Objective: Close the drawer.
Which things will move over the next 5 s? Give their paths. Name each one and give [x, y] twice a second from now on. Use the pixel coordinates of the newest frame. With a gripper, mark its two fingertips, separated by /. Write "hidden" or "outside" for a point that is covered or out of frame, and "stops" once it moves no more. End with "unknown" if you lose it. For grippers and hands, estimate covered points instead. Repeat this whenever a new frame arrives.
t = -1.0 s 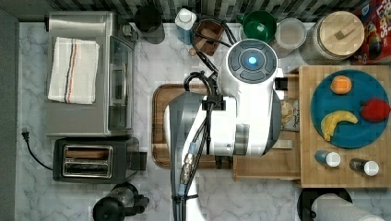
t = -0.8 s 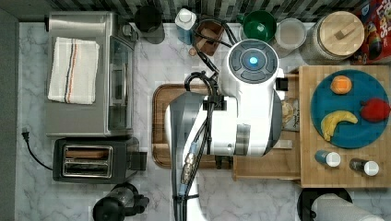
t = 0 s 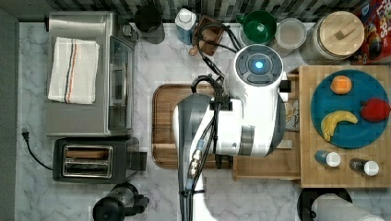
wooden drawer with black handle: [269, 126] [269, 126] [269, 126] [269, 126] [269, 126] [271, 126] [274, 126] [277, 126] [290, 126] [312, 126] [329, 126]
bag of chips: [275, 114] [275, 114] [275, 114] [275, 114] [275, 114] [277, 114] [280, 114] [283, 114] [296, 114] hidden hidden
pale rectangular bar: [275, 144] [275, 144] [275, 144] [275, 144] [275, 144] [277, 144] [280, 144] [283, 144] [296, 144] hidden hidden
gripper: [241, 110]/[228, 99] [236, 117]/[209, 103] [207, 122]/[181, 116] [186, 118]/[177, 117] [188, 113]/[183, 113] [200, 125]/[196, 125] [211, 125]/[206, 125] [227, 118]/[222, 118] [242, 118]/[237, 119] [265, 121]/[260, 122] [287, 121]/[283, 123]

